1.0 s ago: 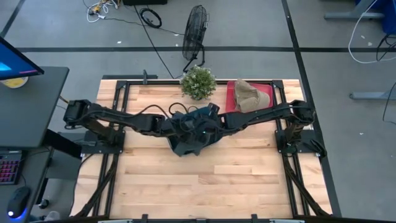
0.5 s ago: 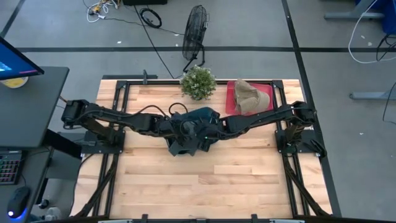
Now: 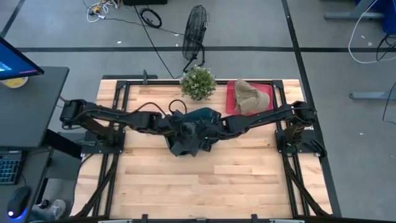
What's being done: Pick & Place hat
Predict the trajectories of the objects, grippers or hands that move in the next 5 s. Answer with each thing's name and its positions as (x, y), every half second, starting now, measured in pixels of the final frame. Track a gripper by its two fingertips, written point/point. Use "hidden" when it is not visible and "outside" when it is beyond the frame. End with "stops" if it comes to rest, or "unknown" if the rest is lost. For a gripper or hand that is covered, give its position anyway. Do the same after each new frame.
dark gray cap: (188, 137) (187, 137) (186, 136) (187, 132) (190, 128) stops
teal plastic basket: (192, 131) (191, 131) (191, 131) (191, 126) (193, 122) stops
robot's left gripper: (187, 130)/(190, 133) (183, 139)/(185, 142) (179, 141)/(180, 142) (181, 137)/(181, 138) (180, 134)/(180, 134) (167, 126)/(167, 126) (156, 127)/(156, 127) (150, 127)/(150, 127) (150, 129)/(150, 129) (152, 131)/(152, 132) (152, 133)/(152, 133)
robot's right gripper: (201, 130)/(201, 130) (200, 131)/(200, 131) (192, 136)/(192, 136) (194, 131)/(194, 131) (197, 125)/(197, 125) (202, 120)/(202, 120) (215, 126)/(215, 126) (233, 127)/(233, 127) (241, 128)/(242, 128) (244, 129)/(244, 129) (244, 132)/(244, 131)

